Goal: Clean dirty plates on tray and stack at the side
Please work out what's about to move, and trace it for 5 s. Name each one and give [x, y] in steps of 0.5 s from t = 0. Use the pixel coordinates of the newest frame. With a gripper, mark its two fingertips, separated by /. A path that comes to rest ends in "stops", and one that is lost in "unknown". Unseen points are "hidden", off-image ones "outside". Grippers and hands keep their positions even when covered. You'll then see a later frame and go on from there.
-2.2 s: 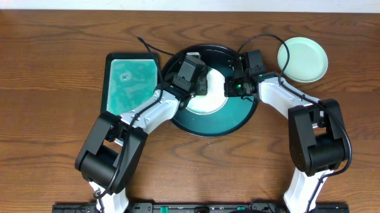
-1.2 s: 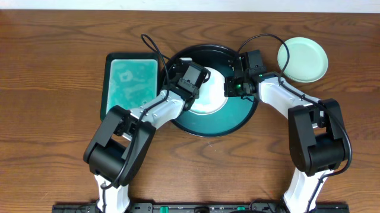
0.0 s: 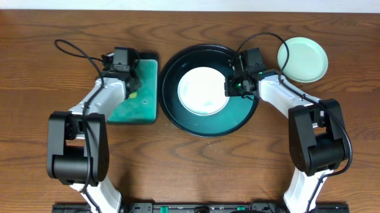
white plate: [204, 91] [212, 84] [222, 70] [223, 64] [226, 63] [225, 62] [221, 64] [247, 57] [285, 45] [300, 54] [304, 59]
robot's left gripper: [122, 83]/[124, 83] [112, 77]/[131, 69] [106, 72]/[127, 63] stops
robot's right gripper: [227, 88]/[227, 88] [235, 80]/[235, 80] [243, 56]/[243, 56] [229, 46]/[229, 46] [230, 43]/[230, 43] [228, 45]/[228, 45] [232, 42]/[232, 42] [268, 50]/[268, 50] [324, 60]/[324, 60] [320, 67]/[323, 71] [343, 49]/[346, 52]

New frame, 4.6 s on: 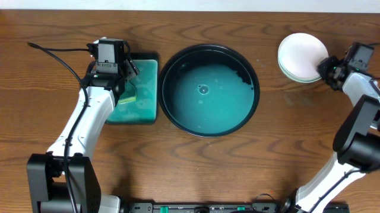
robot's right gripper: [322, 65]/[325, 69] [340, 51]/[344, 55] [294, 68]/[308, 75] [241, 74]/[272, 72] [241, 85]/[272, 80] [255, 81]/[288, 78] [271, 96]/[304, 97] [281, 116]/[314, 119] [280, 118]/[312, 121] [277, 119]/[309, 121] [274, 121]/[307, 120]

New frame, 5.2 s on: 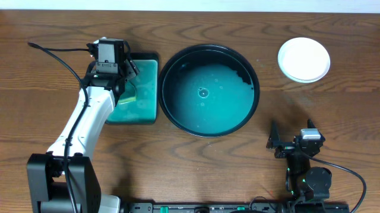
robot's left gripper: [106, 72]/[127, 63] [106, 72]/[127, 63] [104, 77]/[125, 67] [103, 94]/[125, 87] [100, 112]/[125, 108] [99, 121]/[125, 119] stops

